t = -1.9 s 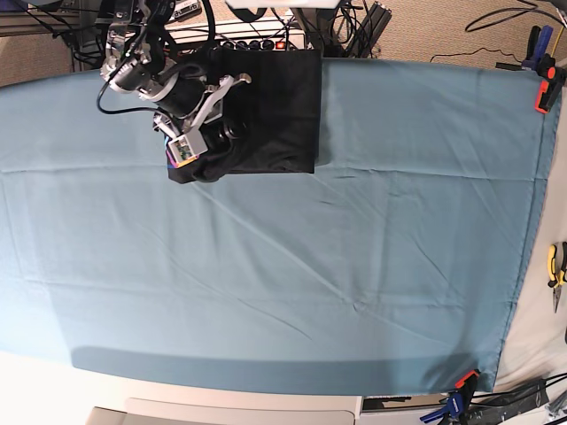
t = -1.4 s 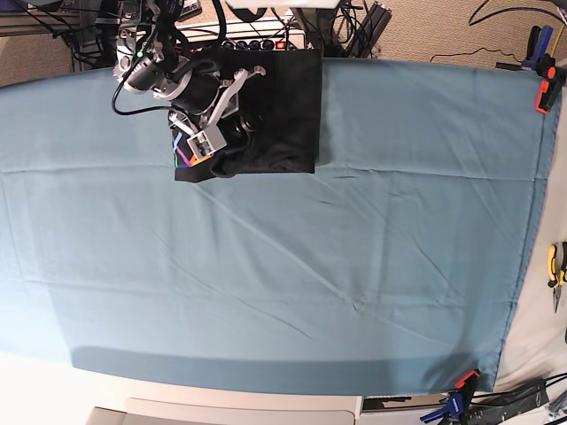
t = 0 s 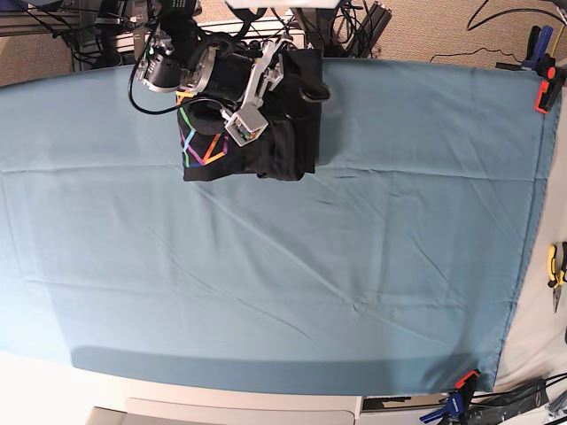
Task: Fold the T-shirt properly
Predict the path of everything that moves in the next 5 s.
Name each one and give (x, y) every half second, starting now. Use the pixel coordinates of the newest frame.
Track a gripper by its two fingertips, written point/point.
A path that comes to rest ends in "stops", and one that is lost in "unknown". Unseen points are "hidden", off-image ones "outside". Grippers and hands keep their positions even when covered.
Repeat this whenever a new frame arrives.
black T-shirt with colorful print: (250, 113) (250, 113) (250, 113) (256, 113) (265, 110) (265, 108) (259, 109) (253, 109) stops
robot's left gripper: outside outside outside outside outside outside outside outside (537, 194)/(523, 191) (459, 133)/(447, 129) (351, 92)/(336, 83)
robot's right gripper: (325, 84)/(311, 102) (182, 162)/(182, 162) (169, 136)/(169, 136) (205, 111)/(205, 111) (255, 79)/(254, 79) (245, 84)/(244, 84) (196, 108)/(196, 109) (179, 141)/(178, 141) (146, 186)/(125, 188) (108, 176)/(82, 175) (136, 183)/(114, 180)

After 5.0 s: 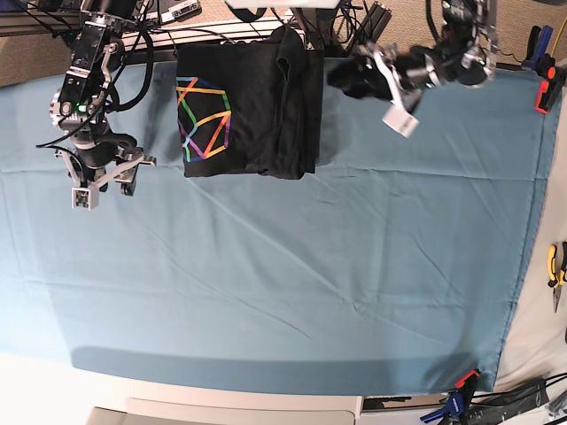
robot's left gripper: (351, 92)/(336, 83) (339, 76)/(316, 60) (314, 63)/(289, 43) (310, 59)/(291, 44) (303, 53)/(301, 52) (306, 54)/(303, 52) (306, 54)/(303, 52) (306, 54)/(303, 52) (305, 54)/(303, 52) (307, 55)/(304, 54) (315, 76)/(312, 74)
robot's right gripper: (136, 183)/(114, 180) (138, 183)/(115, 181) (137, 183)/(115, 181) (138, 183)/(115, 181) (153, 182)/(130, 182) (178, 169)/(153, 171) (195, 171)/(172, 172) (208, 163)/(188, 161) (209, 166)/(195, 164) (204, 180)/(201, 180) (207, 173)/(204, 173)

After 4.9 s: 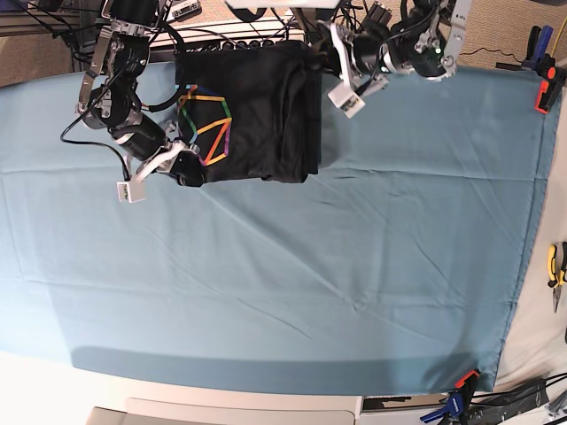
black T-shirt with colorful print: (250, 114) (265, 125) (274, 132) (279, 144) (281, 146) (282, 147) (283, 147) stops
robot's left gripper: (309, 66)/(307, 64) (332, 120)/(330, 117) (345, 167)/(343, 165) (341, 203)/(338, 201) (339, 206)/(337, 204) (345, 206)/(342, 204) (345, 206)/(341, 204) (373, 240)/(356, 228) (392, 253)/(386, 249) (410, 266)/(409, 265) (409, 247)/(408, 246)
robot's right gripper: (205, 175)/(202, 175) (216, 156)/(214, 156) (224, 124)/(221, 124) (229, 104)/(226, 105) (264, 100)/(261, 101) (259, 101)/(256, 102) (244, 107)/(241, 108) (229, 127)/(214, 129) (196, 159)/(196, 159) (225, 149)/(224, 149) (230, 171)/(230, 172)

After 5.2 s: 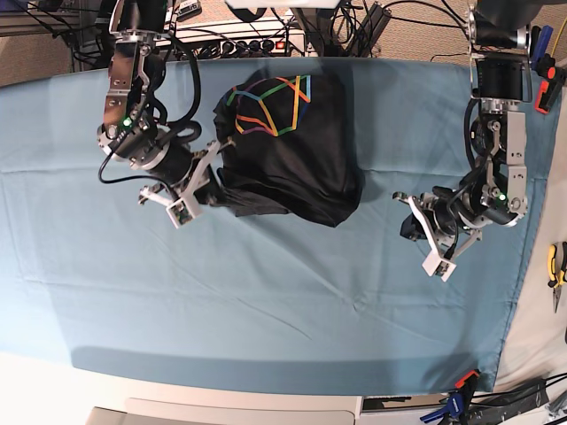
robot's left gripper: (408, 236)/(407, 236) (406, 214)/(406, 214) (405, 201)/(405, 201) (401, 200)/(400, 200) (401, 200)/(400, 200) (400, 200)/(400, 200) (384, 200)/(383, 199) (377, 188)/(377, 188) (376, 187)/(376, 187) (373, 194)/(372, 194) (396, 190)/(396, 190)
robot's right gripper: (224, 192)/(223, 192) (218, 231)/(218, 232) (274, 208)/(274, 208) (248, 180)/(248, 180) (248, 158)/(248, 158) (250, 173)/(250, 174) (239, 206)/(239, 207) (234, 221)/(233, 221) (232, 249)/(231, 249) (290, 252)/(289, 252) (302, 163)/(302, 163)

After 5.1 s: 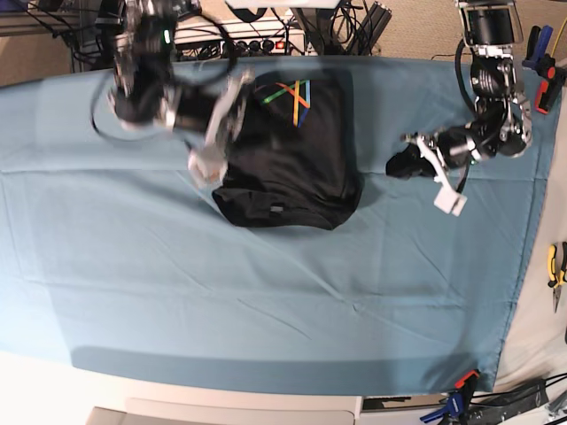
robot's left gripper: (395, 177)/(394, 177) (391, 165)/(390, 165) (390, 166)/(389, 165) (390, 166)/(389, 165) (390, 166)/(389, 165) (390, 166)/(389, 165) (390, 165)/(389, 165) (390, 165)/(389, 165) (390, 165)/(389, 165) (384, 166)/(383, 165) (313, 157)/(312, 156)
robot's right gripper: (300, 137)/(300, 138) (216, 113)/(215, 113) (247, 128)/(247, 129) (218, 106)/(218, 107) (183, 123)/(183, 123) (199, 118)/(198, 119) (209, 85)/(209, 86) (282, 88)/(282, 88) (266, 103)/(266, 104) (244, 107)/(244, 108) (256, 106)/(255, 106)

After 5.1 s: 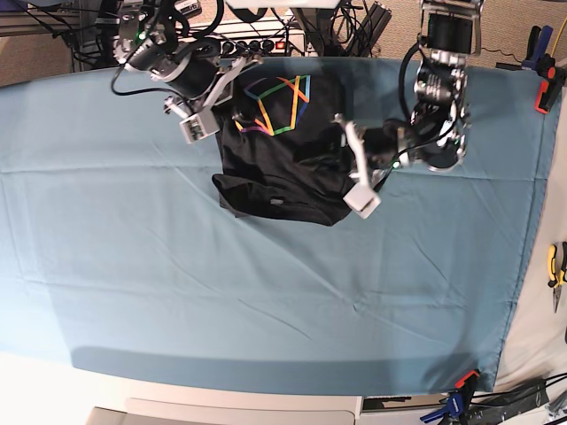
robot's left gripper: (302, 163)/(302, 163) (300, 164)/(299, 164) (300, 164)/(299, 164) (300, 164)/(299, 163) (300, 164)/(299, 164) (301, 168)/(300, 167) (305, 185)/(305, 184) (329, 208)/(328, 207) (414, 256)/(413, 255) (506, 180)/(505, 180) (464, 36)/(464, 36)
robot's right gripper: (254, 109)/(254, 109) (246, 102)/(246, 103) (233, 99)/(232, 100) (237, 79)/(237, 79) (198, 74)/(198, 74) (163, 81)/(162, 81) (163, 81)/(162, 81) (162, 92)/(162, 92) (147, 101)/(147, 101) (61, 73)/(60, 73) (87, 27)/(87, 27)

